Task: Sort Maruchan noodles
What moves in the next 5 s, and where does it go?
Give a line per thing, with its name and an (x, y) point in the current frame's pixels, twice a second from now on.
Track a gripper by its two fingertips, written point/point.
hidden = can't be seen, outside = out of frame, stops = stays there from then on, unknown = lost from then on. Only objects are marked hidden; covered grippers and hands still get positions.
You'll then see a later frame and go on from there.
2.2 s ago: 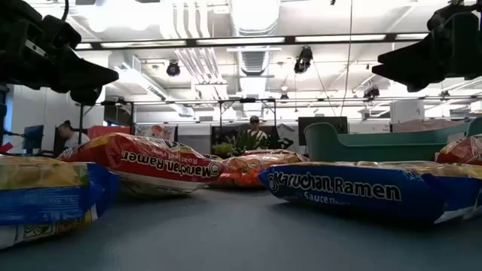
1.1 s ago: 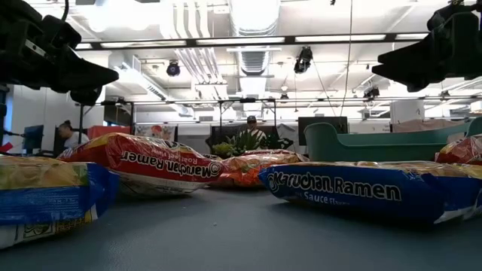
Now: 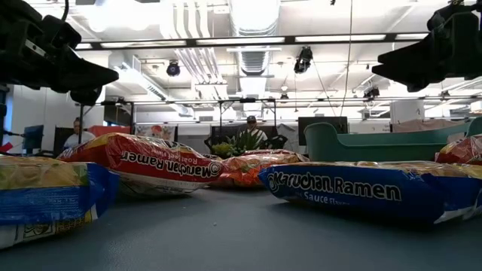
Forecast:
robot's left gripper: (117, 78)/(117, 78) (117, 78)/(117, 78) (118, 76)/(118, 76) (118, 76)/(118, 76) (118, 36)/(118, 36) (119, 18)/(119, 18) (143, 21)/(143, 21) (140, 88)/(140, 88) (165, 112)/(165, 112) (171, 134)/(171, 136) (173, 133)/(172, 139)
robot's right gripper: (377, 77)/(372, 84) (377, 77)/(372, 84) (376, 69)/(371, 82) (373, 25)/(370, 43) (365, 10)/(364, 28) (347, 12)/(348, 28) (345, 14)/(347, 28) (345, 18)/(347, 31) stops

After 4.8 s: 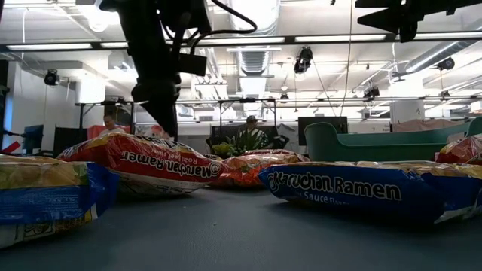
orange ramen packet: (183, 166) (183, 166) (183, 166) (183, 166) (184, 166) (185, 164) (185, 156) (185, 142) (177, 138) (166, 148) (166, 148)
robot's left gripper: (174, 129)/(173, 135) (173, 140)/(171, 147) (182, 142)/(181, 149) (178, 157)/(177, 165) (177, 161)/(178, 168) (177, 164)/(177, 164) (179, 148)/(179, 148) (183, 125)/(183, 125) (172, 95)/(172, 95) (161, 96)/(161, 96) (168, 99)/(168, 99)

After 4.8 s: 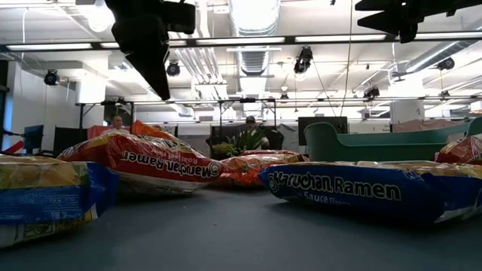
orange ramen packet: (166, 148) (166, 148) (166, 148) (168, 145) (170, 143) (173, 128) (164, 90) (151, 103) (161, 122) (164, 127) (166, 131)
robot's left gripper: (167, 99)/(167, 99) (182, 111)/(180, 115) (187, 141)/(183, 154) (184, 155)/(179, 170) (180, 158)/(178, 162) (187, 131)/(187, 132) (178, 76)/(178, 76) (169, 96)/(170, 96) (167, 115)/(168, 114) (167, 121)/(168, 121) (169, 126)/(170, 125)

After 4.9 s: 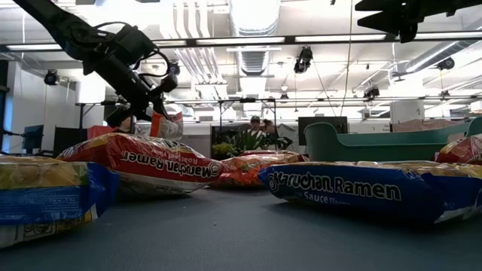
orange ramen packet: (166, 131) (167, 132) (167, 133) (168, 134) (167, 136) (168, 138) stops
robot's left gripper: (168, 126)/(170, 125) (170, 132)/(172, 131) (169, 126)/(171, 124) (170, 131)/(172, 129) (169, 131)/(170, 130) (166, 132)/(174, 126) (168, 100)/(177, 90) (170, 64)/(173, 54) (173, 57)/(174, 51) (206, 72)/(207, 73) (204, 52)/(205, 54)
robot's right gripper: (345, 24)/(348, 34) (345, 24)/(348, 34) (345, 24)/(348, 34) (345, 24)/(348, 34) (345, 24)/(348, 34) (345, 24)/(348, 34) (345, 24)/(348, 34) (345, 24)/(348, 34) (345, 23)/(348, 34) (343, 16)/(346, 32) (316, 7)/(318, 15)

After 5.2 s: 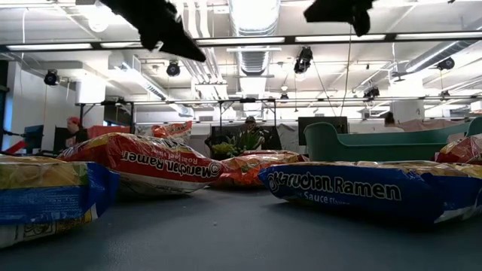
robot's left gripper: (203, 59)/(204, 61) (203, 80)/(203, 80) (199, 86)/(199, 86) (198, 86)/(198, 86) (199, 85)/(199, 85) (208, 78)/(208, 78) (227, 74)/(227, 74) (253, 87)/(253, 87) (247, 97)/(247, 97) (251, 110)/(251, 110) (256, 139)/(256, 139)
robot's right gripper: (302, 19)/(303, 21) (275, 68)/(275, 68) (263, 127)/(263, 127) (275, 153)/(275, 153) (255, 162)/(255, 162) (242, 123)/(242, 123) (262, 121)/(262, 121) (263, 128)/(263, 128) (264, 118)/(264, 118) (274, 111)/(281, 117) (284, 124)/(300, 135)

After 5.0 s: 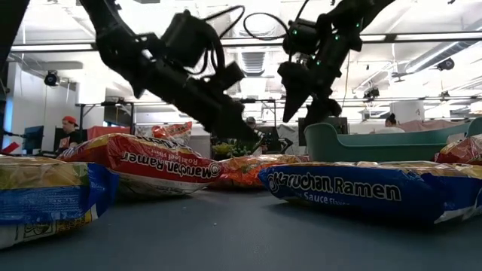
red ramen packet: (276, 166) (278, 164) (280, 162) (280, 159) (279, 156) (278, 154) (273, 142) (279, 106) (324, 89) (361, 96) (363, 115)
robot's left gripper: (256, 139)/(256, 139) (254, 164)/(254, 164) (243, 184)/(243, 184) (242, 184)/(242, 184) (243, 183)/(243, 183) (244, 178)/(244, 178) (235, 151)/(235, 151) (216, 61)/(216, 61) (190, 50)/(190, 50) (188, 55)/(188, 55) (188, 57)/(188, 57)
robot's right gripper: (284, 124)/(300, 135) (277, 149)/(293, 158) (268, 148)/(283, 161) (259, 157)/(273, 175) (257, 155)/(268, 172) (259, 158)/(265, 167) (257, 143)/(262, 151) (262, 93)/(266, 101) (313, 82)/(321, 86) (351, 102)/(360, 102) (349, 122)/(356, 119)

